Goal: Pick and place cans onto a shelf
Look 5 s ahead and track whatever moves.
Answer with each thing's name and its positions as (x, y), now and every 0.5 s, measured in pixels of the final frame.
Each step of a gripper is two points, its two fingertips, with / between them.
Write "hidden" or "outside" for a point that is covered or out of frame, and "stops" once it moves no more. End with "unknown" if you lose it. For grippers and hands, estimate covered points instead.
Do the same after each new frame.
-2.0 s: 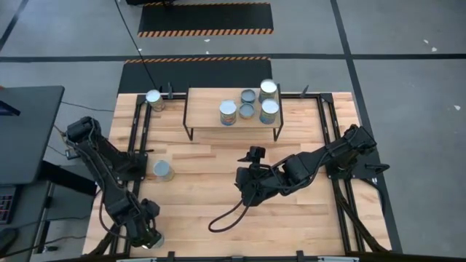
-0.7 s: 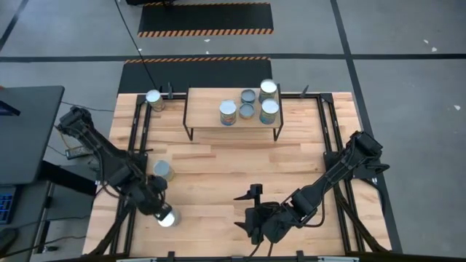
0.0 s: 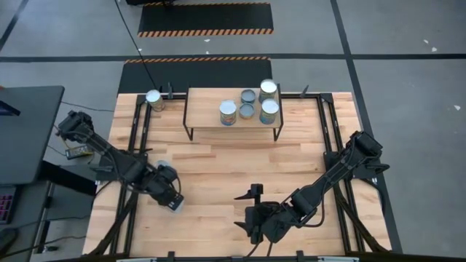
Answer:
tall can with teal label: (173, 204) (157, 196) (160, 183) (164, 179) (165, 176) (165, 175) (166, 175) (167, 178) (167, 181) (167, 183) hidden
robot's left gripper: (170, 198)/(170, 198) (164, 193)/(164, 193) (169, 191)/(169, 191) (180, 198)/(180, 198) (177, 191)/(173, 201) (178, 188)/(168, 206) (184, 196)/(174, 213) (182, 202)/(173, 220) (183, 192)/(173, 210) (183, 196)/(176, 210) (181, 194)/(171, 211)
robot's right gripper: (234, 222)/(235, 199) (235, 223)/(235, 199) (234, 223)/(235, 199) (234, 223)/(235, 200) (232, 221)/(234, 197) (228, 212)/(231, 190) (226, 208)/(230, 187) stops

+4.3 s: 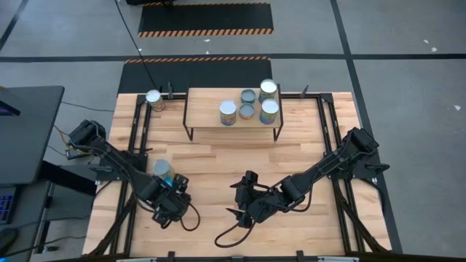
tall can with teal label: (167, 183) hidden hidden hidden hidden (174, 176) (191, 123) (201, 99) (206, 96) (212, 93) (213, 95)
robot's left gripper: (184, 194)/(175, 209) (182, 197)/(173, 214) (177, 193)/(167, 208) (175, 191)/(164, 205) (176, 190)/(167, 203) (201, 178)/(197, 195) (205, 113)/(209, 131) (208, 76)/(216, 87) (212, 75)/(221, 85) (215, 81)/(224, 93) (216, 84)/(224, 96)
robot's right gripper: (226, 208)/(230, 187) (226, 208)/(230, 187) (227, 209)/(231, 187) (227, 209)/(231, 187) (227, 209)/(231, 187) (231, 213)/(234, 191) (225, 218)/(225, 196) (218, 208)/(219, 184) (225, 177)/(231, 154) (225, 165)/(230, 142) (222, 139)/(226, 118)

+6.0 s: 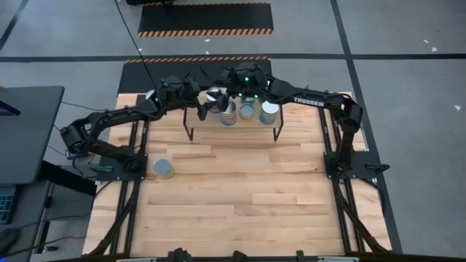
tall can with teal label: (214, 100) (214, 100) (215, 101) (215, 101) (216, 100) (216, 100) (216, 100) (216, 100) (218, 98) (222, 95) (224, 93)
robot's left gripper: (213, 88)/(219, 102) (214, 90)/(220, 104) (211, 91)/(216, 105) (198, 95)/(204, 109) (194, 96)/(200, 111) (194, 96)/(200, 111) (193, 95)/(200, 109) (192, 99)/(198, 112) stops
robot's right gripper: (207, 94)/(213, 83) (209, 93)/(211, 90) (209, 90)/(209, 90) (214, 93)/(214, 93) (218, 90)/(218, 90) (213, 91)/(213, 91) (213, 77)/(213, 77) (211, 93)/(211, 93) (217, 90)/(217, 90) (225, 87)/(225, 87) (230, 86)/(230, 86)

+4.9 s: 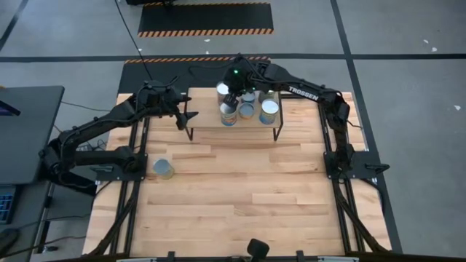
robot's left gripper: (192, 100)/(199, 113) (194, 102)/(199, 115) (195, 105)/(201, 118) (195, 104)/(200, 118) (200, 113)/(201, 128) (201, 115)/(202, 130) (201, 115)/(202, 131) (198, 118)/(197, 134) (199, 121)/(197, 137) (191, 120)/(192, 135) (169, 148)/(173, 160)
robot's right gripper: (229, 88)/(229, 88) (224, 85)/(224, 85) (226, 87)/(226, 87) (226, 85)/(226, 85) (227, 107)/(227, 107) (229, 105)/(229, 105) (228, 108)/(228, 108) (230, 103)/(230, 103) (228, 103)/(228, 103) (229, 93)/(229, 92) (251, 107)/(251, 107)

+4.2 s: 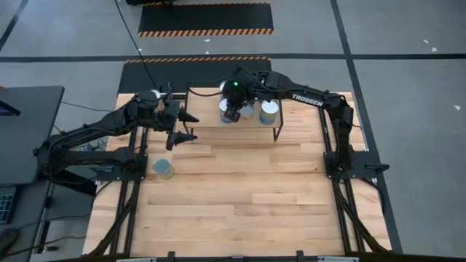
tall can with yellow-green label: (163, 169) (163, 169) (163, 169) (163, 169) (163, 169) (163, 169) (163, 168) (163, 168) (167, 160) (176, 143) (186, 125)
robot's left gripper: (199, 122)/(197, 138) (184, 130)/(186, 143) (161, 145)/(166, 158) (160, 144)/(167, 156) (170, 151)/(172, 156) (159, 157)/(166, 173) (159, 157)/(166, 173) (157, 158)/(164, 174) (159, 159)/(166, 174) (165, 159)/(167, 174) (173, 121)/(173, 140)
robot's right gripper: (227, 102)/(227, 102) (238, 95)/(238, 94) (256, 120)/(256, 120) (257, 148)/(257, 148) (258, 157)/(258, 157) (257, 159)/(257, 158) (257, 159)/(257, 158) (256, 159)/(257, 158) (255, 159)/(255, 158) (253, 159)/(254, 158) (251, 161)/(252, 160)

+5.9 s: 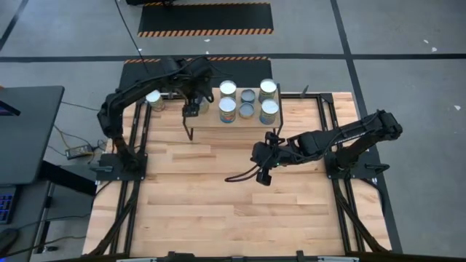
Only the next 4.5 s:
robot's left gripper: (196, 92)/(196, 108) (199, 90)/(200, 106) (202, 90)/(202, 108) (198, 84)/(199, 102) (177, 99)/(181, 115) (187, 106)/(189, 120) (202, 100)/(204, 114) (212, 93)/(215, 108) (199, 77)/(206, 89) (197, 78)/(203, 90)

